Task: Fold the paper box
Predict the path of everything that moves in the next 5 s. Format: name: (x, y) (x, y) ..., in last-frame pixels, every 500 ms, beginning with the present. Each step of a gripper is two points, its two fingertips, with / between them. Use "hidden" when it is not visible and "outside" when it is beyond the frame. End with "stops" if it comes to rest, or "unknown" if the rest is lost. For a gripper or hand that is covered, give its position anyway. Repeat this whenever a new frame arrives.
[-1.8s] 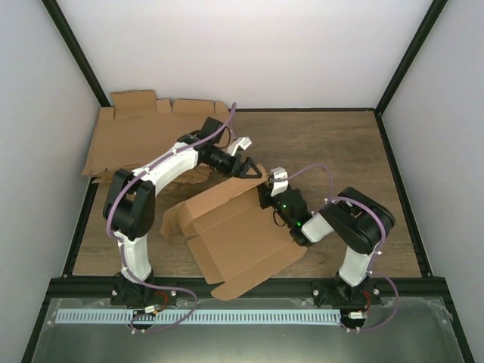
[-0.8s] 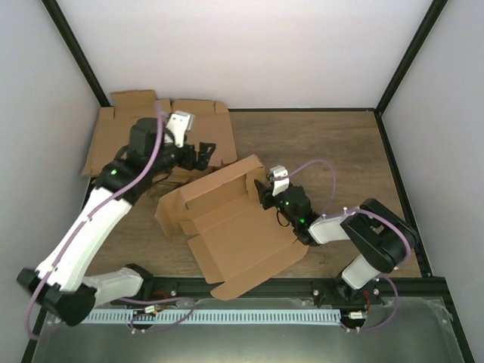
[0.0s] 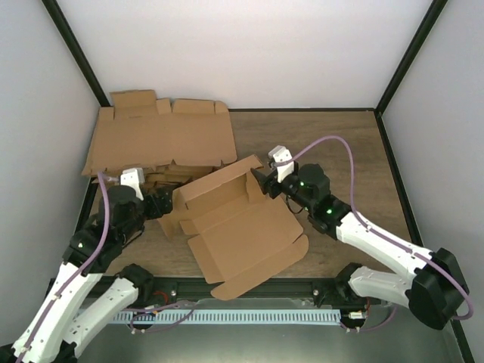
brown cardboard box: (231, 227) (231, 227) (231, 227) (231, 225) (235, 220) (245, 217) (255, 221) (255, 224) stops
robot's left gripper: (147, 192)/(172, 187) (147, 208)/(166, 200) (154, 211)/(171, 202) (155, 209)/(172, 199) (157, 207)/(174, 198) (170, 190)/(190, 187) (185, 177)/(199, 177) (174, 182)/(191, 180) (181, 194)/(193, 191) (188, 188)/(188, 188) (209, 185)/(209, 185)
robot's right gripper: (252, 169)/(268, 156) (257, 190)/(272, 178) (252, 189)/(265, 180) (248, 175)/(254, 171) (252, 169)/(253, 168) (284, 165)/(285, 165) (295, 177)/(295, 177) (293, 180)/(293, 180) (291, 178)/(291, 178) stops

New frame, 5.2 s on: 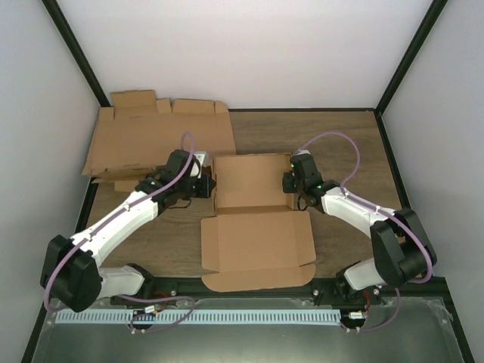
brown cardboard box: (256, 225) (256, 225) (256, 225) (256, 225) (256, 224) (254, 223) (251, 222) stops
robot's left gripper: (213, 184)/(215, 184) (214, 188)/(223, 189) (218, 193)/(228, 194) (224, 195)/(230, 195) (225, 194)/(230, 194) (228, 192)/(235, 192) (226, 190)/(230, 190) (223, 188)/(225, 188) (223, 194)/(223, 194) (236, 199)/(238, 199) (208, 164)/(224, 166)

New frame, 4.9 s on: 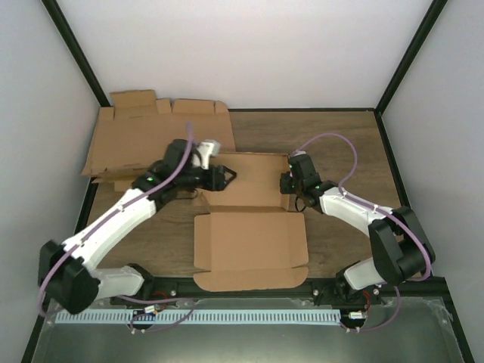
robot's left gripper: (223, 172)/(236, 174) (152, 173)/(165, 166) (170, 191)/(179, 183) (192, 187)/(200, 183) (204, 187)/(212, 185) (211, 187)/(223, 187) (208, 188)/(217, 188) (210, 185)/(210, 185) (208, 182)/(210, 182) (207, 181)/(217, 182) (209, 181)/(218, 182)
robot's right gripper: (287, 177)/(288, 177) (287, 177)/(288, 177) (287, 177)/(287, 177) (287, 177)/(287, 177) (286, 177)/(287, 177) (286, 177)/(287, 177) (286, 177)/(287, 177) (286, 178)/(287, 178) (286, 182)/(286, 182) (286, 183)/(288, 183) (285, 191)/(294, 192)

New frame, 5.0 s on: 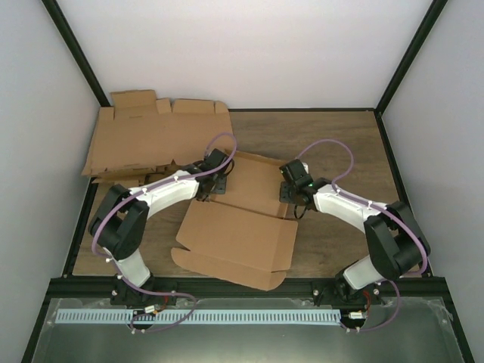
brown cardboard box: (242, 222) (243, 222) (243, 223) (238, 230) (232, 243) (231, 239) (228, 227) (227, 208) (240, 190) (238, 194) (237, 201)
robot's left gripper: (209, 181)/(218, 182) (218, 179)/(220, 180) (223, 180)/(223, 181) (228, 188)/(228, 189) (225, 186)/(235, 196) (203, 160)/(232, 170) (178, 163)/(208, 167) (162, 154)/(194, 157) (153, 169)/(181, 164) (163, 183)/(181, 173) (170, 193)/(184, 184)
robot's right gripper: (285, 192)/(295, 193) (293, 197)/(295, 197) (285, 201)/(301, 205) (278, 180)/(305, 180) (270, 190)/(290, 184) (272, 194)/(283, 190) (279, 181)/(279, 181) (294, 180)/(294, 180) (310, 183)/(310, 183) (307, 187)/(307, 187) (305, 195)/(305, 195)

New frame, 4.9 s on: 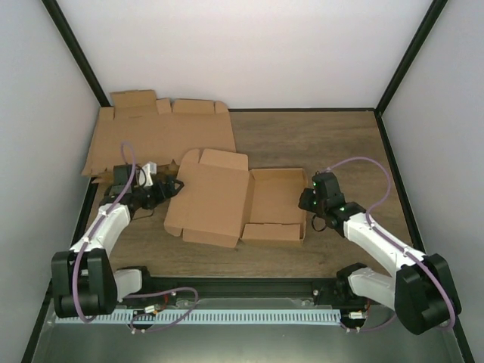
brown cardboard box: (236, 201) (240, 200) (242, 198) (240, 201) (242, 205) (244, 206) (244, 206) (244, 206) (243, 213) (242, 213) (240, 205)
robot's left gripper: (167, 193)/(183, 183) (181, 186)/(184, 184) (199, 166)/(201, 166) (212, 155)/(222, 158) (230, 160)/(241, 167) (233, 160)/(245, 168) (233, 160)/(244, 168) (232, 162)/(243, 170) stops
robot's right gripper: (305, 195)/(305, 195) (295, 194)/(306, 198) (288, 199)/(301, 203) (270, 213)/(283, 216) (269, 200)/(293, 200) (268, 160)/(286, 149) (258, 153)/(270, 134) (259, 151)/(264, 137) (264, 156)/(267, 149) (260, 161)/(265, 152) (261, 163)/(261, 163)

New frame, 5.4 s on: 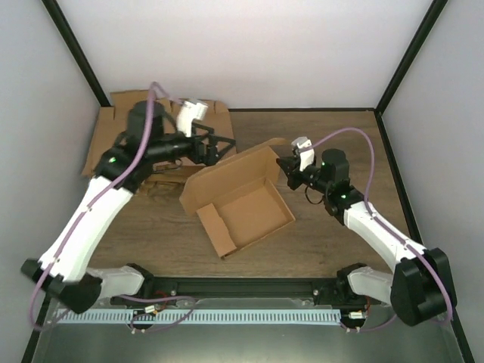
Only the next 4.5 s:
brown cardboard box: (239, 200) (242, 192) (243, 190) (244, 189) (243, 189) (242, 190) (242, 199) (242, 205) stops
robot's left gripper: (214, 131)/(234, 142) (172, 154)/(200, 160) (172, 175)/(198, 178) (181, 165)/(198, 166) (202, 167)/(202, 167) (202, 173)/(202, 173) (206, 186)/(206, 186) (205, 195)/(205, 195) (205, 198)/(205, 198) (203, 210)/(204, 210)
robot's right gripper: (278, 160)/(278, 160) (293, 164)/(293, 164) (294, 164)/(294, 164) (292, 163)/(292, 163) (287, 162)/(287, 162) (282, 164)/(282, 164) (285, 178)/(285, 178) (285, 184)/(285, 184) (278, 193)/(278, 193) (280, 211)/(285, 213)

